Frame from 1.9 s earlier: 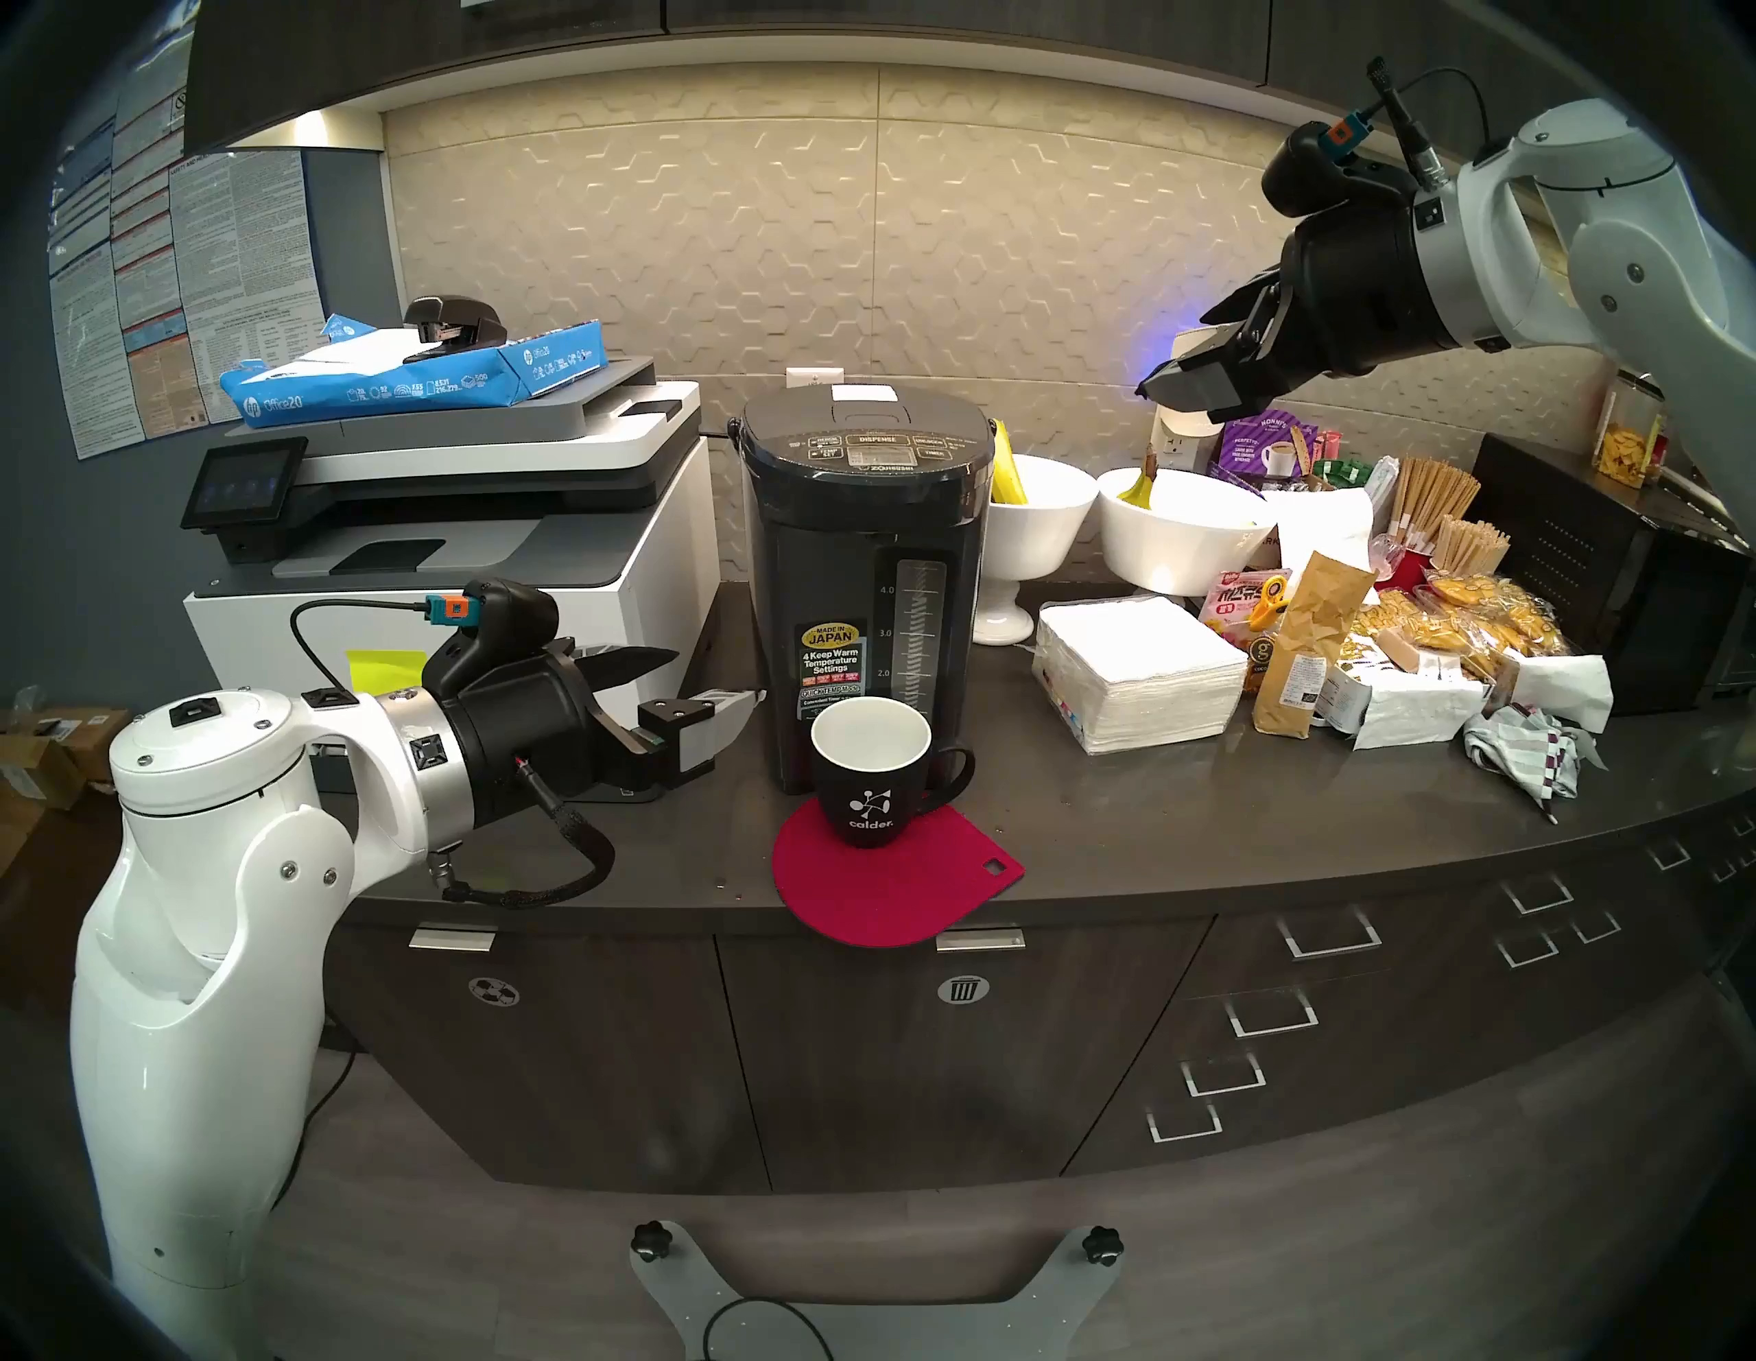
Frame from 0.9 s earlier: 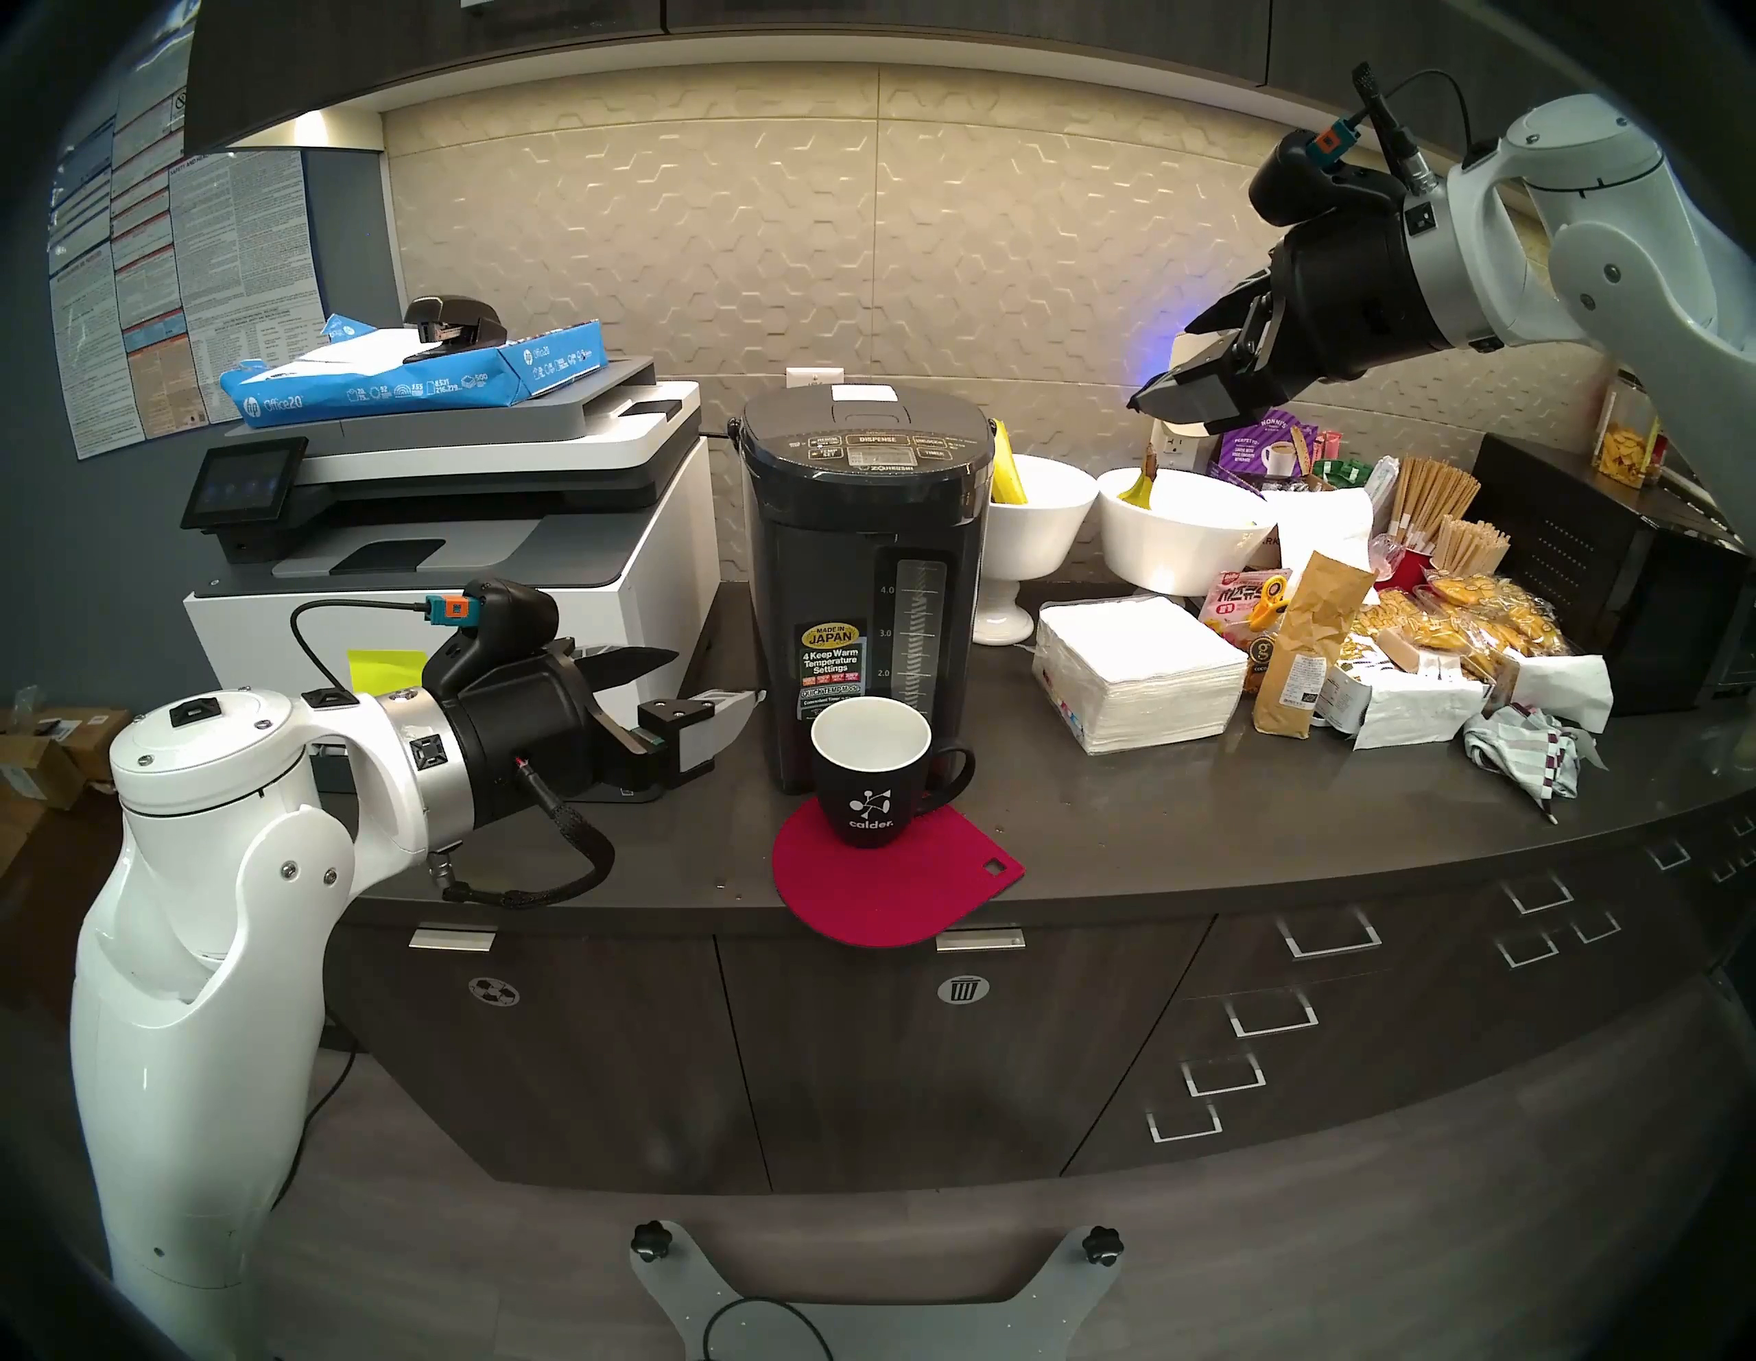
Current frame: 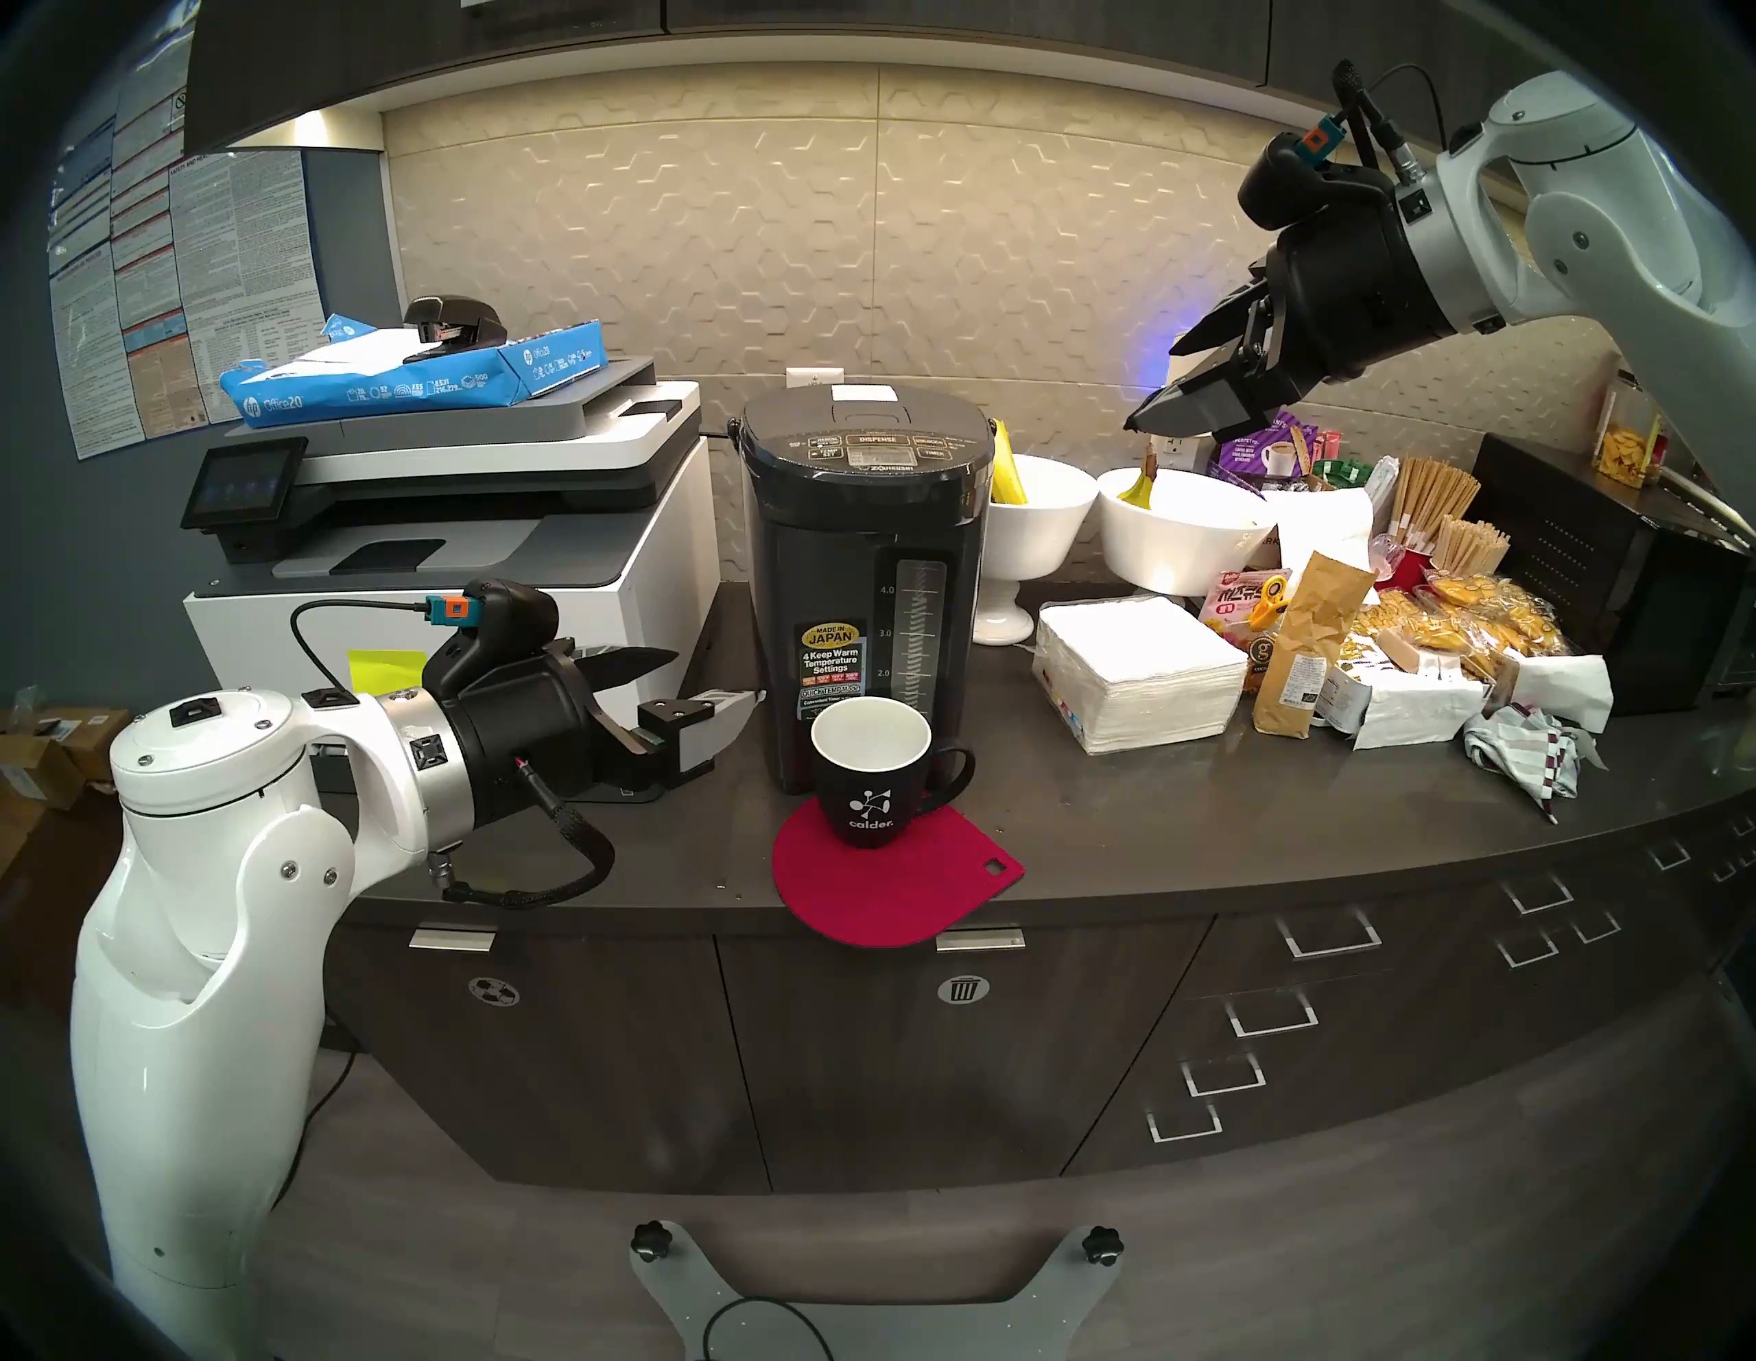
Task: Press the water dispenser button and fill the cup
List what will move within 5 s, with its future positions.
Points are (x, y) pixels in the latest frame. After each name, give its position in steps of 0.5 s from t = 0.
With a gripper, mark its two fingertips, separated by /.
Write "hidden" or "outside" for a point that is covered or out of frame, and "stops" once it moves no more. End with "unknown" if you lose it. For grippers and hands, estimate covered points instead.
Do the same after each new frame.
robot's right gripper: (1191, 353)/(1144, 425) (1189, 351)/(1145, 424) (1167, 361)/(1156, 381) (1173, 334)/(1131, 408) (1154, 333)/(1119, 413) (1079, 319)/(1046, 400) (1028, 368)/(1027, 371) (1022, 313)/(1021, 316) (984, 343)/(983, 345) (981, 389)/(979, 392) (972, 405)/(971, 408)

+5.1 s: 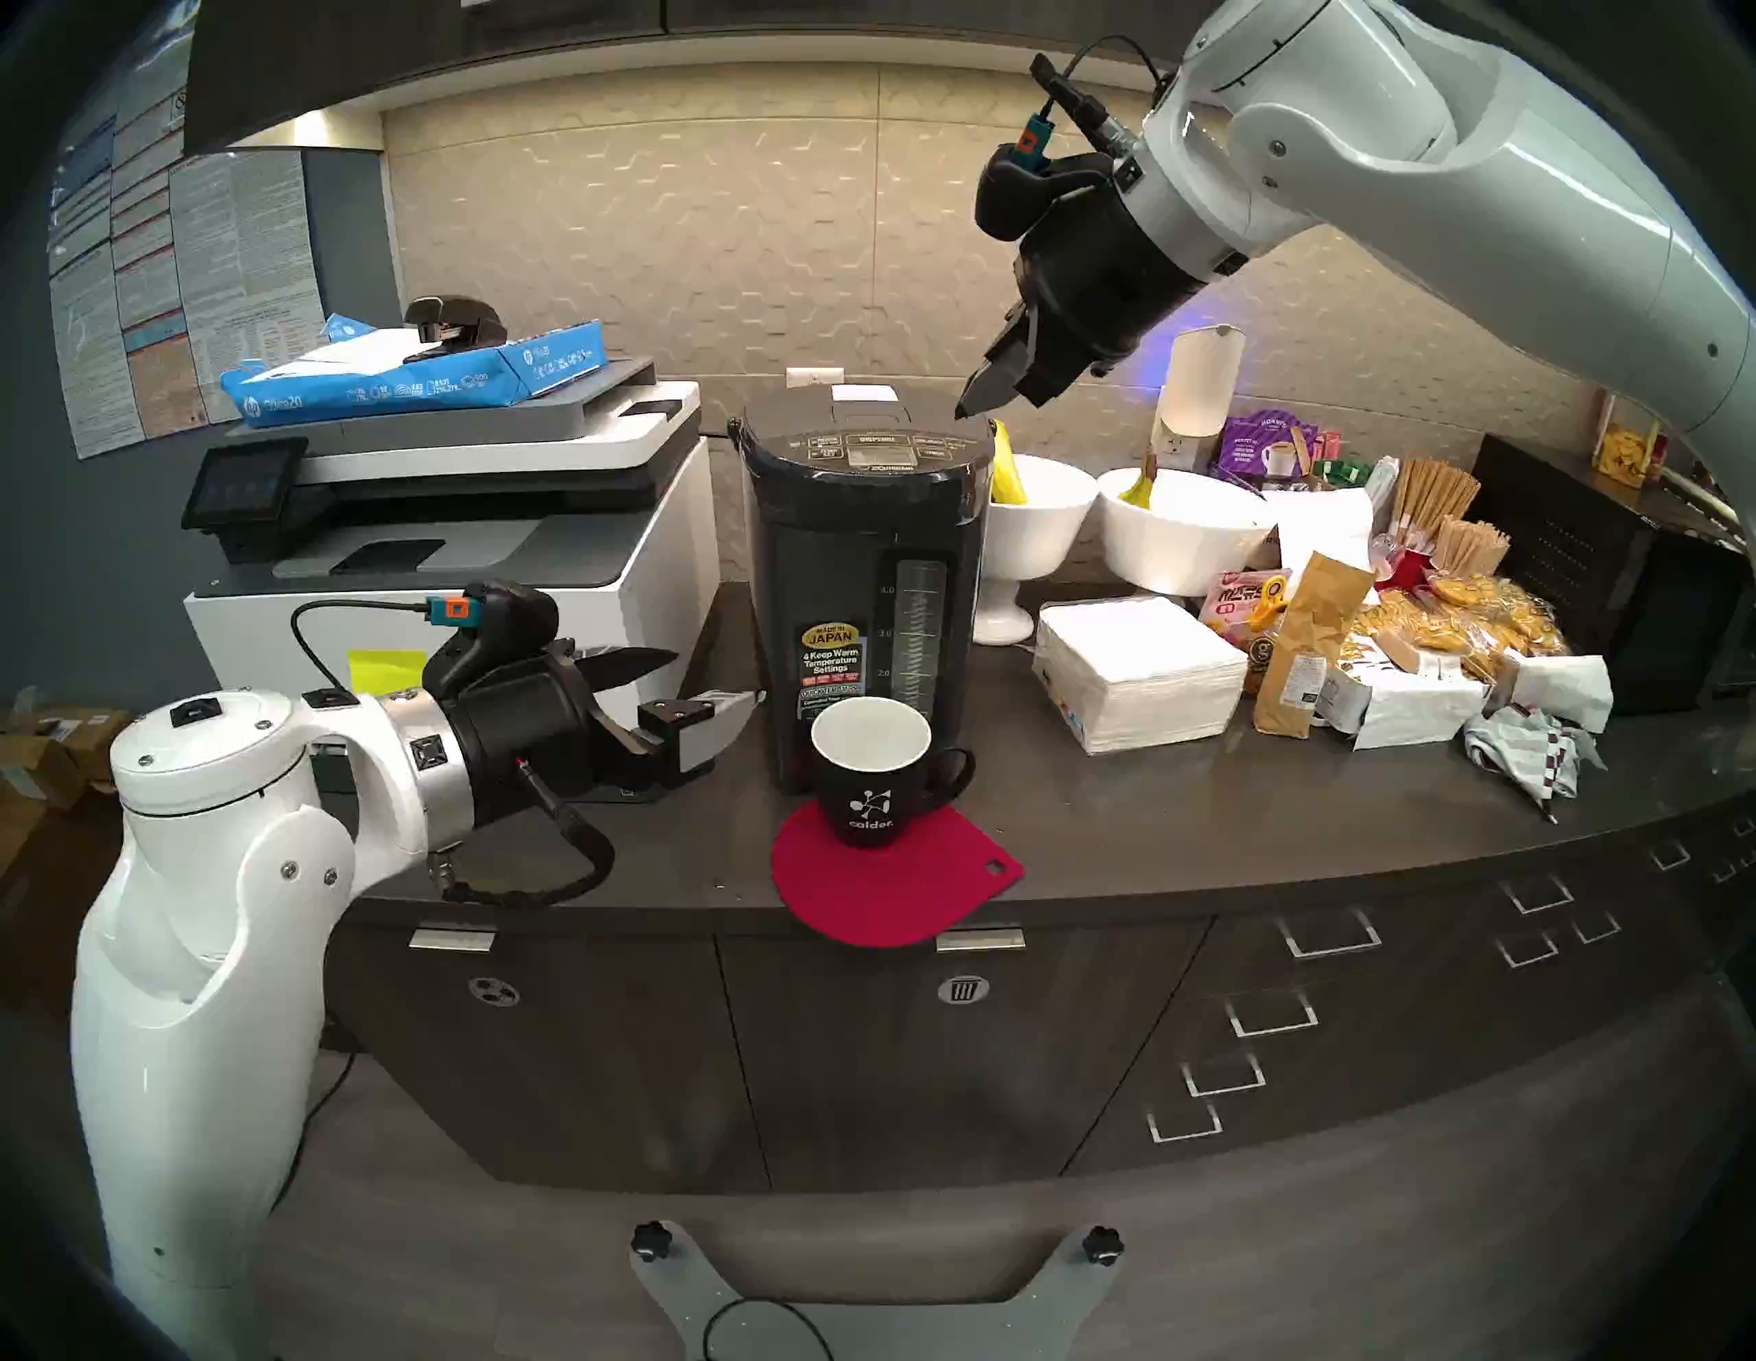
robot's right gripper: (974, 406)/(973, 408) (966, 414)/(965, 417) (957, 437)/(956, 439) (956, 434)/(955, 437) (940, 436)/(939, 439) (947, 444)/(946, 447) (944, 451)/(942, 453) (921, 430)/(919, 432) (913, 415)/(911, 417) (897, 415)/(896, 418) (898, 436)/(896, 438)

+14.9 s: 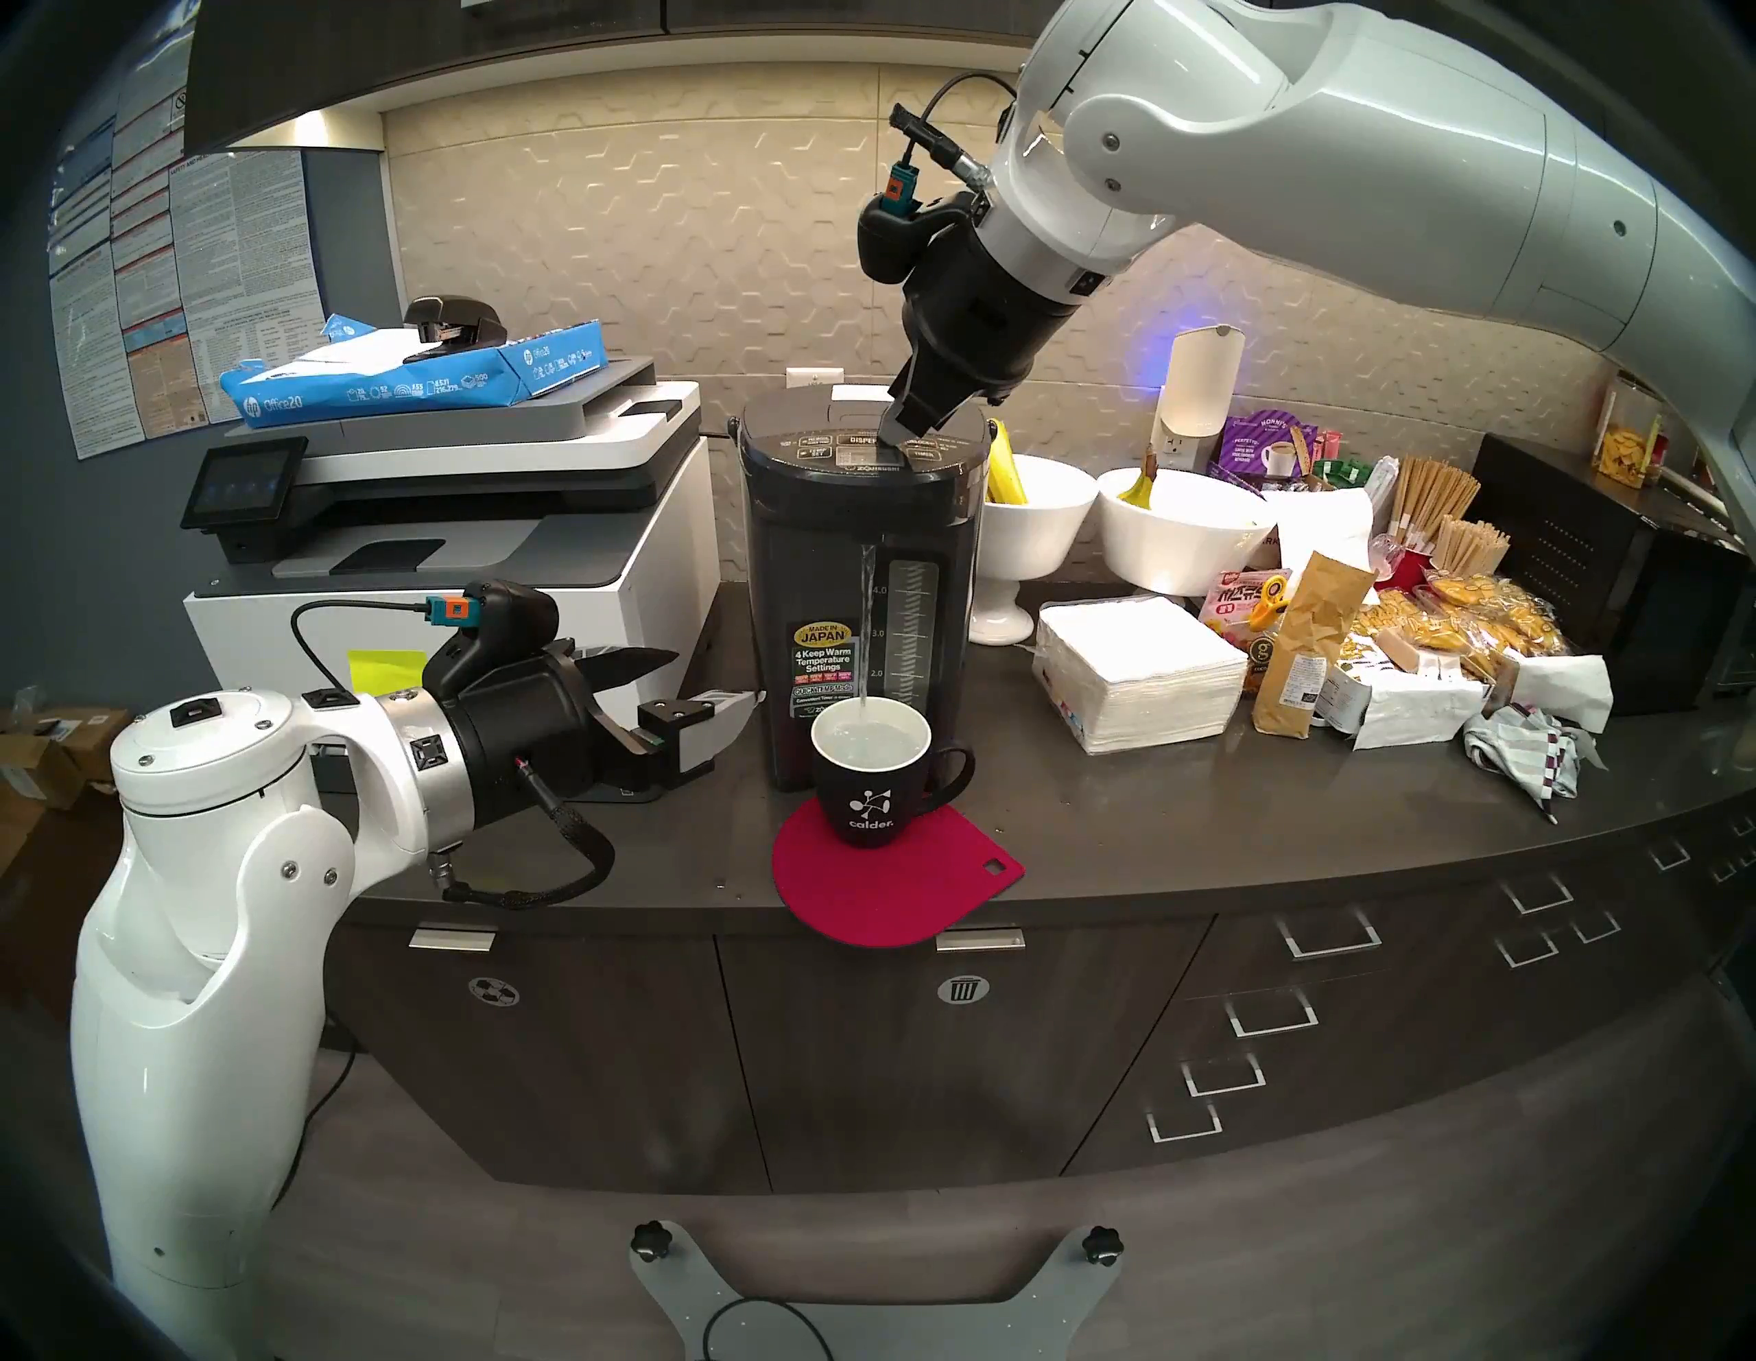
robot's right gripper: (897, 443)/(896, 446) (897, 443)/(896, 446) (897, 443)/(896, 446) (902, 435)/(900, 437) (921, 384)/(919, 386) (939, 342)/(937, 345) (996, 314)/(994, 316) (1066, 322)/(1064, 323) (1114, 319)/(1111, 321) (1154, 317)/(1152, 319) (1173, 331)/(1171, 332)

